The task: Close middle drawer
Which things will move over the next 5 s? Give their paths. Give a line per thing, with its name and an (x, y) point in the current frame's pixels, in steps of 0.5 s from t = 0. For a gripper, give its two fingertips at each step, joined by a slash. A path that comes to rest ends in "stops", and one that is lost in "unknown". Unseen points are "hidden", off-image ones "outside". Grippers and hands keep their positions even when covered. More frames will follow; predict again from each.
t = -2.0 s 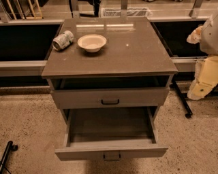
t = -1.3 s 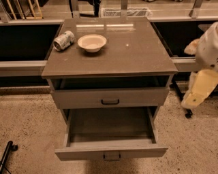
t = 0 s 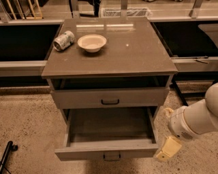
gray drawer with black handle: (111, 133) (111, 133) (111, 133) (111, 133) (111, 133) (111, 133) (111, 133) (111, 131) (111, 127) stops
robot gripper: (164, 110)/(156, 158) (154, 121)/(150, 166) (149, 132)/(148, 170) (147, 142)/(148, 172) (144, 153)/(147, 173) (142, 160)/(145, 172) (137, 157)/(140, 173) (136, 150)/(141, 173) (137, 146)/(141, 173) (132, 154)/(137, 173) (132, 156)/(135, 167)

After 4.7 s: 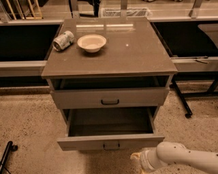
gray drawer with black handle: (111, 127) (111, 127) (111, 127) (111, 126) (111, 123) (110, 118) (110, 116) stops
robot gripper: (131, 157)/(136, 173) (133, 155)/(135, 163) (131, 151)/(133, 156) (130, 147)/(132, 152) (130, 139)/(132, 154) (131, 130)/(133, 159) (129, 131)/(130, 155) (126, 136)/(127, 147) (127, 135)/(128, 140) (128, 127)/(129, 141) (130, 123)/(131, 146)

